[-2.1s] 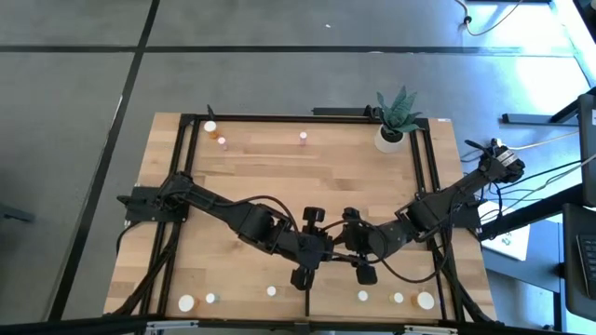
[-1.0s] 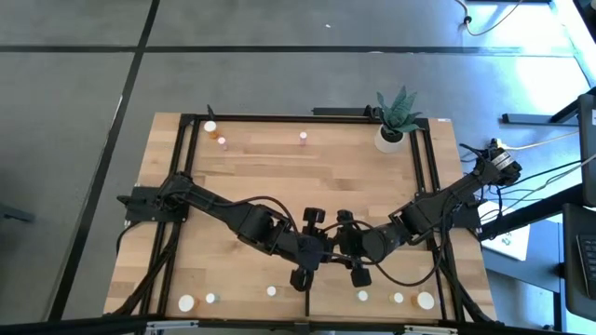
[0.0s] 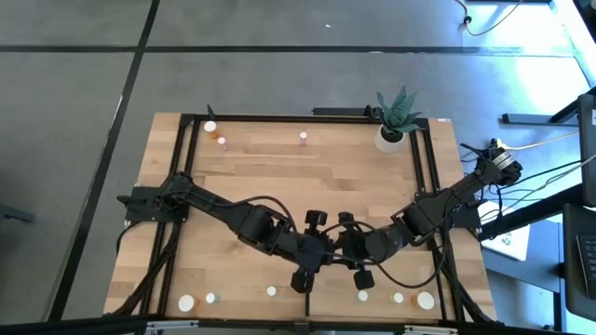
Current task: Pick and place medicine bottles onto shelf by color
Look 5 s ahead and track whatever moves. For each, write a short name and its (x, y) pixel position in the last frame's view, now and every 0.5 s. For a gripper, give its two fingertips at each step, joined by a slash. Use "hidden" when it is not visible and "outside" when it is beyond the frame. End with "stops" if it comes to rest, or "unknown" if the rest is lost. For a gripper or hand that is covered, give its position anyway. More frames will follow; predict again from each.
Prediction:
small white-capped pink bottle: hidden hidden hidden (332, 257) (332, 264) (332, 270) (333, 275) (335, 278) (336, 280) (336, 282) (335, 285)
robot's left gripper: (333, 250)/(332, 258) (336, 248)/(333, 261) (331, 245)/(328, 260) (321, 242)/(317, 257) (312, 254)/(308, 269) (308, 261)/(304, 276) (310, 257)/(306, 272) (312, 253)/(308, 268) stops
robot's right gripper: (326, 261)/(324, 252) (325, 261)/(323, 252) (326, 260)/(324, 252) (330, 268)/(327, 259) (333, 288)/(328, 281) (332, 285)/(326, 278) (338, 283)/(331, 277) (336, 284)/(329, 279) (337, 288)/(331, 284) (338, 290)/(331, 287) (336, 293)/(329, 289)

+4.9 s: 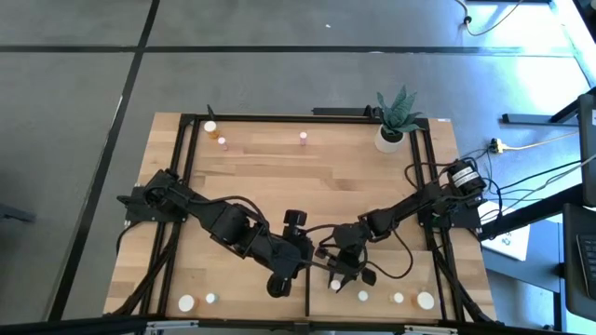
robot's left gripper: (313, 249)/(310, 264) (314, 246)/(311, 261) (316, 239)/(313, 253) (316, 239)/(313, 253) (316, 239)/(313, 253) (313, 238)/(310, 252) stops
robot's right gripper: (336, 293)/(329, 289) (334, 293)/(327, 289) (332, 292)/(324, 287) (332, 291)/(322, 285) (334, 290)/(323, 284) (334, 290)/(324, 284) (332, 290)/(322, 285) (334, 291)/(324, 286) (337, 279)/(327, 273) (330, 268)/(322, 260) (330, 273)/(323, 265)

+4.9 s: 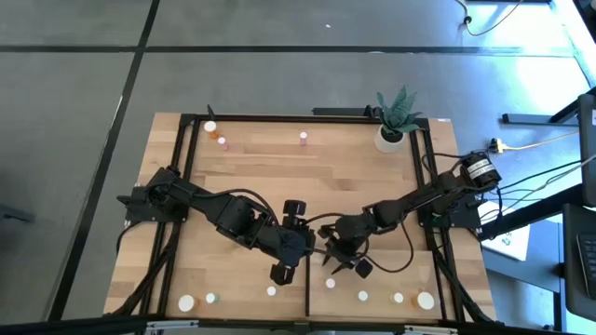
robot's left gripper: (311, 237)/(308, 252) (311, 237)/(308, 252) (311, 237)/(308, 252) (311, 237)/(308, 252) (311, 237)/(308, 252) (311, 237)/(308, 252) (311, 237)/(308, 252) (304, 231)/(303, 245) (278, 231)/(279, 245) (264, 252)/(265, 266) (263, 277)/(262, 290)
robot's right gripper: (331, 274)/(323, 265) (330, 280)/(322, 271) (333, 287)/(324, 278) (329, 284)/(321, 275) (329, 284)/(321, 276) (329, 287)/(321, 278) (331, 289)/(323, 280) (333, 262)/(327, 252) (347, 240)/(342, 229) (358, 235)/(353, 223) (362, 241)/(356, 229)

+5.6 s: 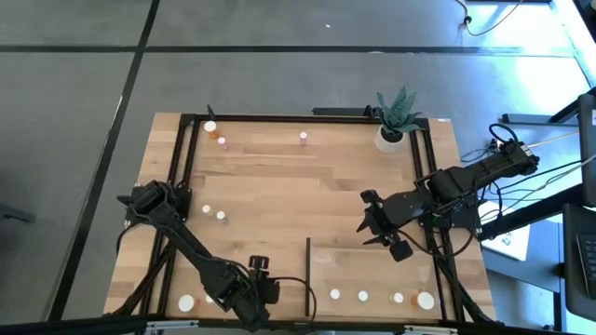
robot's left gripper: (270, 285)/(269, 298) (272, 284)/(271, 297) (272, 285)/(271, 297) (273, 284)/(272, 296) (274, 287)/(273, 296) (275, 291)/(274, 298) (266, 284)/(266, 291) (278, 248)/(277, 256) (315, 198)/(314, 205) (329, 177)/(328, 183) (335, 187)/(334, 193)
robot's right gripper: (364, 245)/(358, 233) (364, 245)/(358, 233) (364, 245)/(358, 233) (364, 245)/(358, 233) (364, 245)/(358, 233) (364, 245)/(358, 233) (365, 244)/(360, 233) (369, 244)/(363, 233) (366, 237)/(361, 225) (371, 218)/(368, 205) (372, 213)/(370, 200)

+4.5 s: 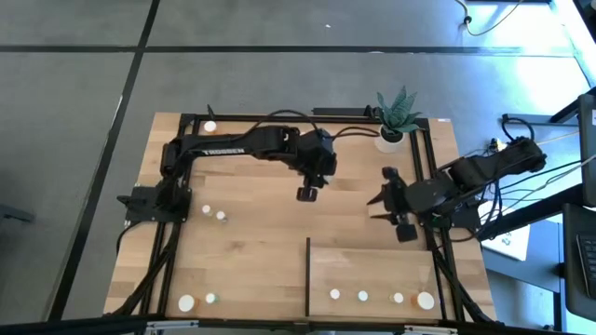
small white-capped pale bottle: (327, 178) (332, 186) (332, 201) hidden hidden hidden hidden hidden hidden hidden hidden
robot's left gripper: (329, 177)/(328, 183) (335, 187)/(334, 193) (335, 201)/(334, 206) (331, 205)/(331, 210) stops

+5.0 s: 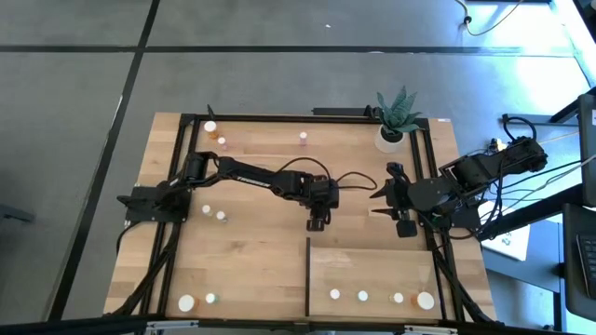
robot's left gripper: (328, 206)/(327, 213) (328, 205)/(328, 213) (327, 204)/(327, 212) (328, 201)/(328, 209) (327, 182)/(328, 191) (304, 180)/(304, 191) (283, 187)/(283, 198) (279, 189)/(278, 200) stops
robot's right gripper: (372, 211)/(371, 199) (372, 211)/(371, 199) (372, 212)/(371, 199) (373, 213)/(371, 201) (370, 213)/(368, 200) (347, 213)/(345, 202) (333, 209)/(333, 198) (330, 213)/(329, 198) (328, 209)/(327, 196) (328, 212)/(327, 199) (328, 214)/(326, 201)

